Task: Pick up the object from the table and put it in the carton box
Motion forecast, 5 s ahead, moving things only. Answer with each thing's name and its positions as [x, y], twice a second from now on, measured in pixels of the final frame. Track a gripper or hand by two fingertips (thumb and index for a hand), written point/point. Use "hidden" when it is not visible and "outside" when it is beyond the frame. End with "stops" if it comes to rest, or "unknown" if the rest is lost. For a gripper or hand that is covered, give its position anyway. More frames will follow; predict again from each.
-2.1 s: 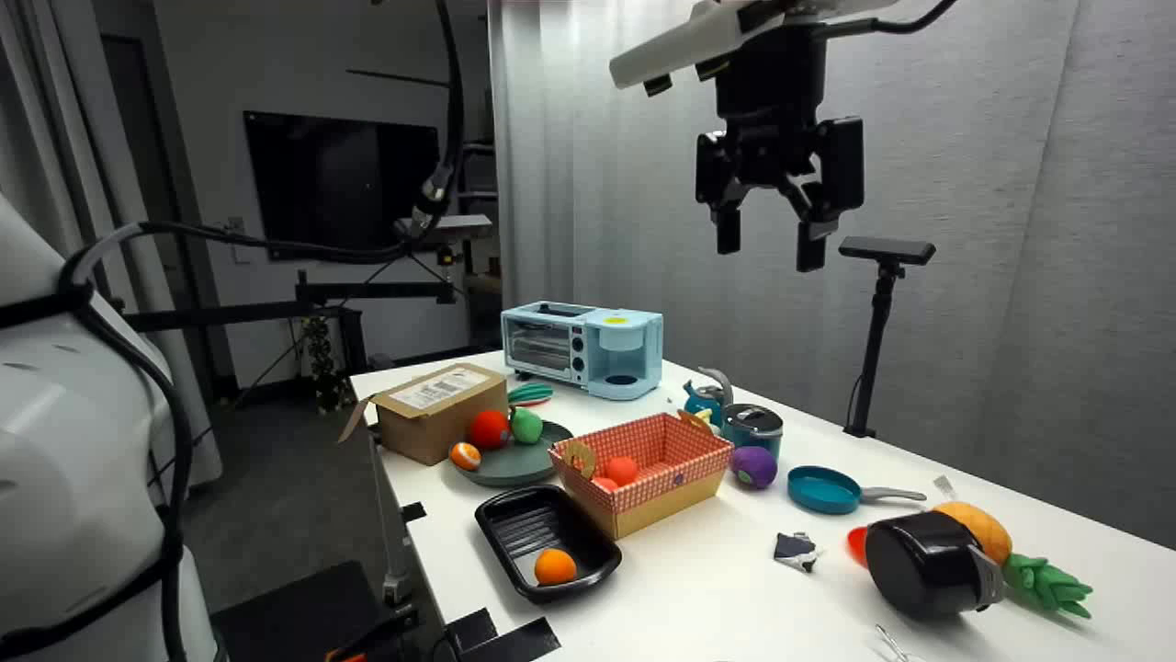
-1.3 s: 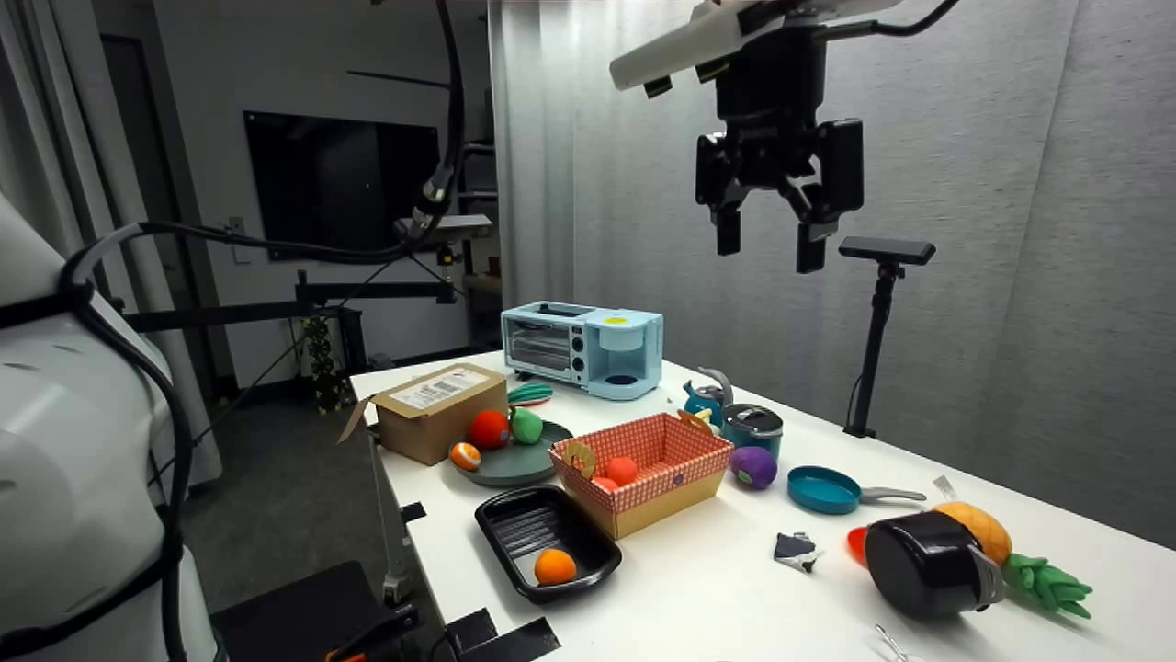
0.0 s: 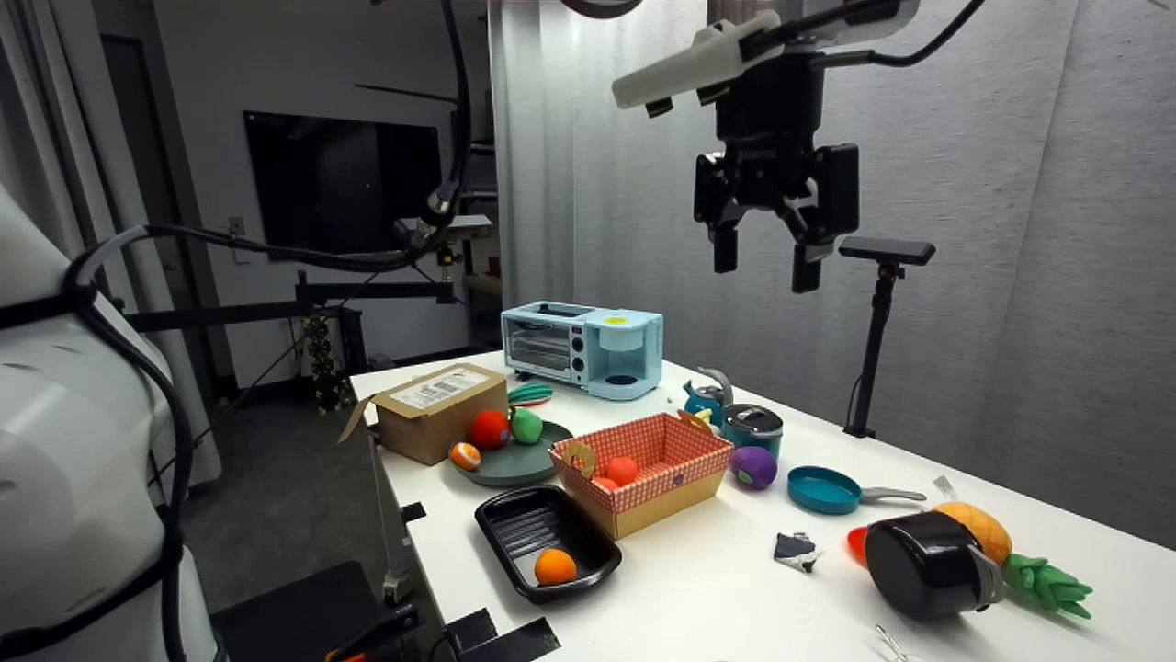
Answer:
human hand: outside outside outside outside outside outside [208, 444]/[200, 468] [233, 452]/[218, 482] [238, 452]/[225, 484] [209, 458]/[229, 474] [195, 460]/[228, 472]
gripper: [802, 291]/[729, 273] [780, 365]/[710, 338] [794, 438]/[719, 406] [818, 531]/[739, 489] [853, 610]/[768, 560] [871, 635]/[785, 588] [894, 641]/[809, 597] outside/[869, 638] outside/[893, 654] outside/[870, 655] outside/[849, 660]

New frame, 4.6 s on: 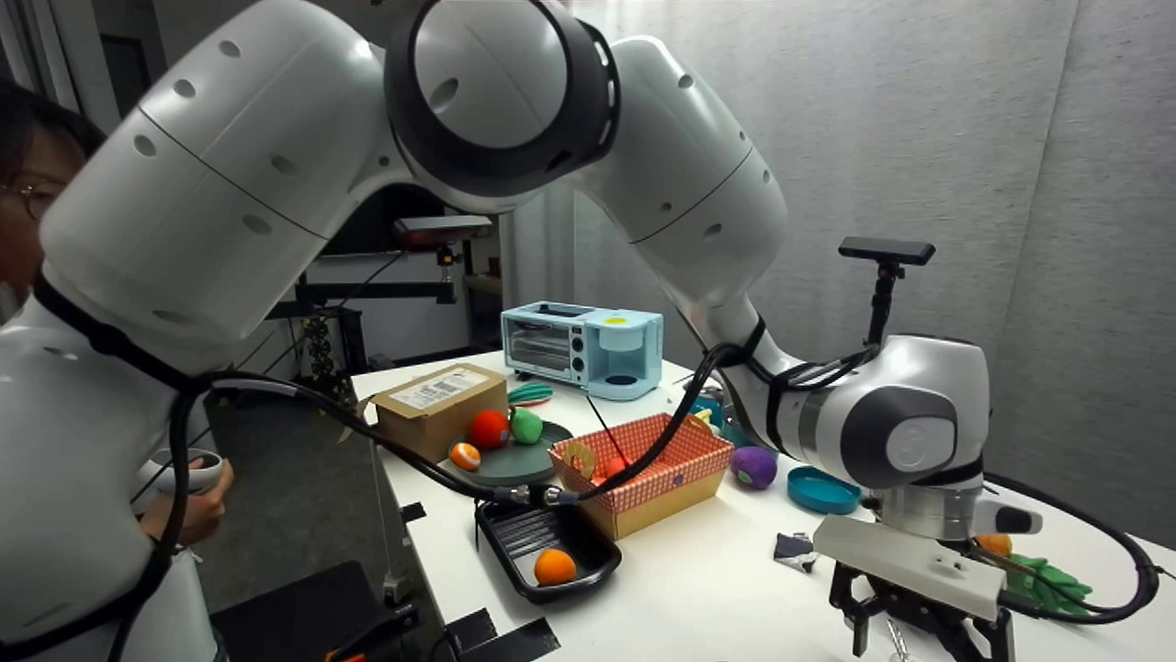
crumpled white paper: [888, 645] [888, 645] [888, 645] [888, 645] [888, 645] [908, 656] [917, 660] [902, 650] [841, 609] [788, 553] [747, 500]
gripper: outside/[862, 655] outside outside outside/[857, 659] outside outside outside outside [853, 645]/[814, 632] [803, 574]/[769, 566] [766, 519]/[735, 515]

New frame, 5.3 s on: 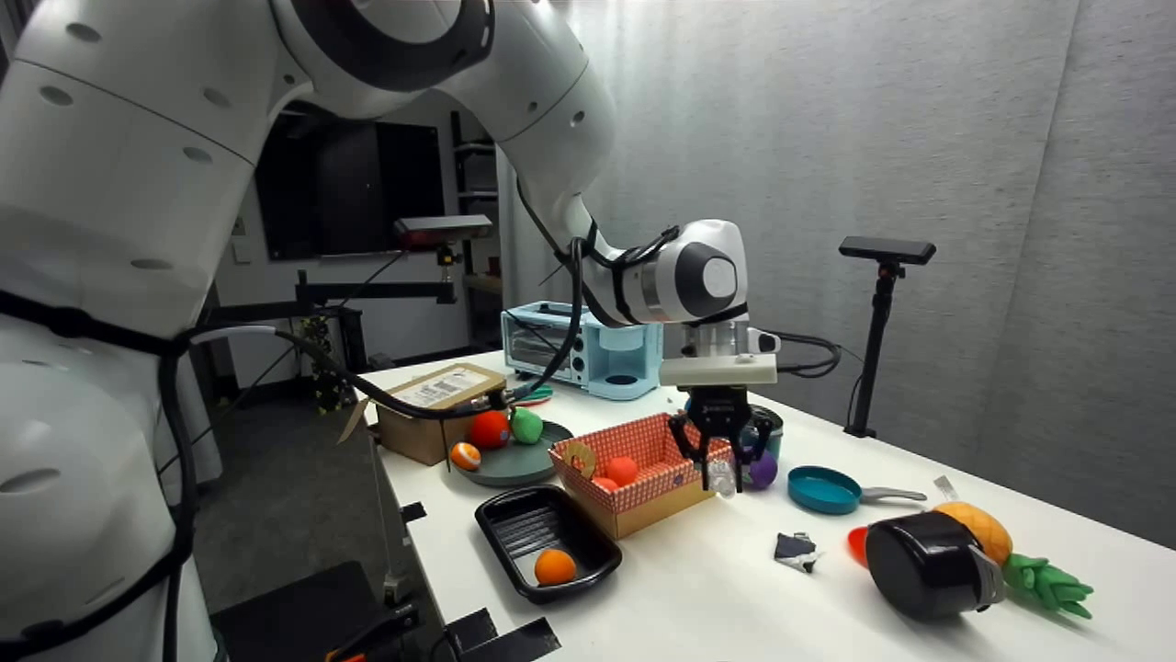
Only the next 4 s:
crumpled white paper: [722, 476] [676, 440] [654, 457] [641, 471] hidden hidden hidden hidden hidden
gripper: [736, 491]/[707, 489] [690, 450]/[665, 451] [666, 444]/[642, 446] [667, 469]/[624, 471] [675, 471]/[618, 473] [677, 436]/[621, 440] [669, 391]/[614, 399] [659, 381]/[604, 390] [659, 382]/[604, 391]

